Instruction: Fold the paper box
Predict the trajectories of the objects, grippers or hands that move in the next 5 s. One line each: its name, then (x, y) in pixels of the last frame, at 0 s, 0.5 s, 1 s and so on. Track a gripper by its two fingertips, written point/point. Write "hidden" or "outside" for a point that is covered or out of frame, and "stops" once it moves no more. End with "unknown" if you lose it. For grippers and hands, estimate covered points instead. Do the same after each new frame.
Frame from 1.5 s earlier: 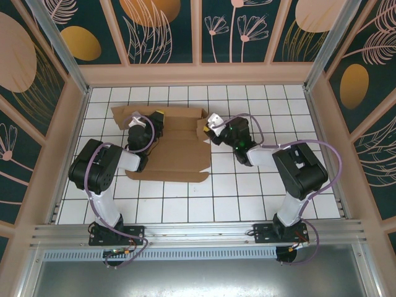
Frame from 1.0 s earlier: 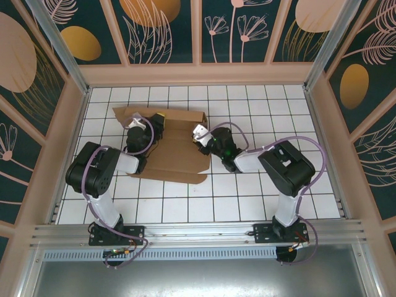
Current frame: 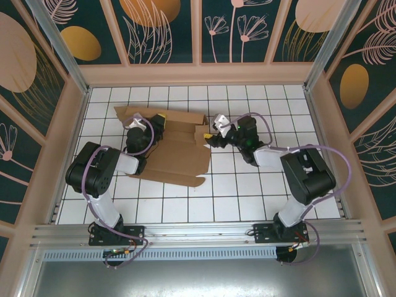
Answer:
robot's right gripper: (205, 134)/(213, 123) (199, 129)/(206, 120) (199, 123)/(206, 116) (197, 120)/(205, 115) (197, 121)/(204, 116) (198, 118)/(201, 116) (197, 115)/(199, 114) (196, 112)/(197, 112) (201, 120)/(213, 116) (202, 124)/(214, 120) (205, 121)/(206, 121)

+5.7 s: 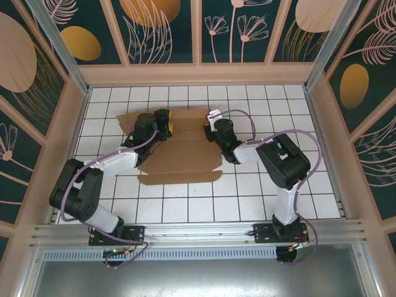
brown cardboard box: (174, 145) (181, 142) (184, 155) (184, 158) (184, 158) (184, 156) (185, 155) (185, 159) (189, 161) stops
robot's left gripper: (171, 123)/(170, 112) (170, 124)/(174, 114) (168, 100)/(175, 97) (173, 126)/(180, 122) (171, 123)/(178, 120) (171, 122)/(178, 118) (173, 122)/(179, 118) (174, 124)/(180, 120) (157, 119)/(167, 115) (145, 133)/(161, 127) (154, 139)/(167, 132)
robot's right gripper: (208, 124)/(215, 121) (213, 119)/(217, 117) (212, 129)/(216, 127) (213, 133)/(218, 130) (217, 132)/(228, 127) (211, 128)/(219, 124) (213, 125)/(215, 124) (218, 130)/(219, 130) (223, 133)/(224, 133) stops

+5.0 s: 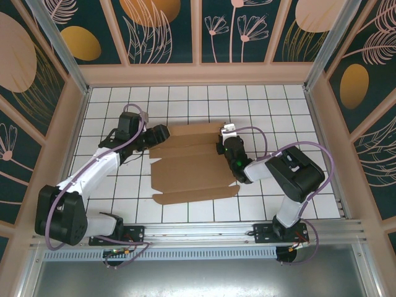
brown cardboard box: (189, 161) (193, 158) (197, 155) (200, 152) (198, 150) (196, 147) (196, 147) (196, 147) (196, 149) (196, 151) (199, 152)
robot's left gripper: (154, 139)/(167, 132) (166, 130)/(171, 127) (152, 126)/(161, 122) (156, 146)/(163, 142) (160, 143)/(171, 138) (168, 141)/(177, 136) (160, 135)/(170, 131) (162, 133)/(170, 129) (169, 132)/(176, 129) (171, 138)/(178, 133) (159, 143)/(168, 138)
robot's right gripper: (224, 133)/(225, 133) (226, 133)/(227, 133) (236, 131)/(237, 131) (238, 131)/(239, 130) (237, 130)/(238, 130) (236, 130)/(237, 130) stops

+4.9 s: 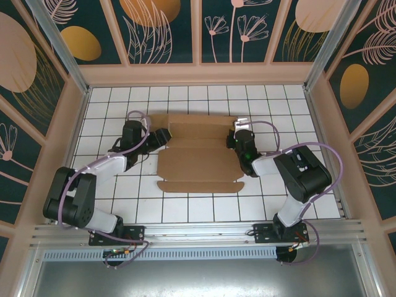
robot's left gripper: (162, 139)/(170, 134) (135, 126)/(147, 123) (136, 118)/(154, 124) (141, 127)/(153, 133) (142, 121)/(152, 128) (151, 122)/(152, 122) (154, 124)/(155, 124) (157, 121)/(158, 121) (160, 126)/(161, 126) (172, 128)/(172, 127) (171, 130)/(176, 131)

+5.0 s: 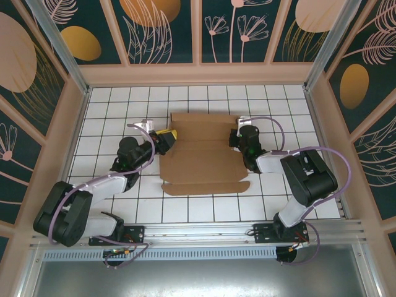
brown cardboard box: (204, 153) (204, 154) (202, 154) (204, 155) (205, 155) (205, 155) (205, 154) (203, 151) (198, 152) (194, 154) (194, 156)
robot's left gripper: (171, 130)/(176, 131) (157, 120)/(166, 123) (118, 115)/(129, 113) (141, 127)/(149, 127) (160, 135)/(168, 137) (164, 132)/(175, 137) (166, 127)/(178, 136) (171, 123)/(177, 127) (166, 122)/(168, 122) (162, 122)/(164, 122) (162, 128)/(164, 128)
robot's right gripper: (234, 129)/(236, 129) (236, 129)/(237, 129) (236, 129)/(237, 129) (235, 129)/(237, 129) (235, 128)/(236, 128) (235, 128)/(236, 128) (235, 128)/(236, 128) (235, 128)/(236, 128) (230, 130)/(231, 130) (228, 132)/(229, 132) (228, 134)/(229, 134)

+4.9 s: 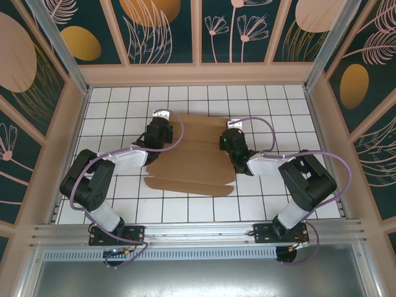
brown cardboard box: (194, 155) (195, 161) (197, 165) (196, 164) (196, 163) (196, 161) (196, 159) (196, 159) (195, 159) stops
robot's left gripper: (162, 124)/(164, 125) (162, 132)/(164, 133) (159, 136)/(170, 138) (158, 137)/(167, 138) (163, 138)/(164, 138) (158, 132)/(169, 133) (161, 129)/(167, 130) (160, 125)/(169, 128) (163, 124)/(165, 125) (159, 121)/(160, 121) (160, 125)/(168, 125)

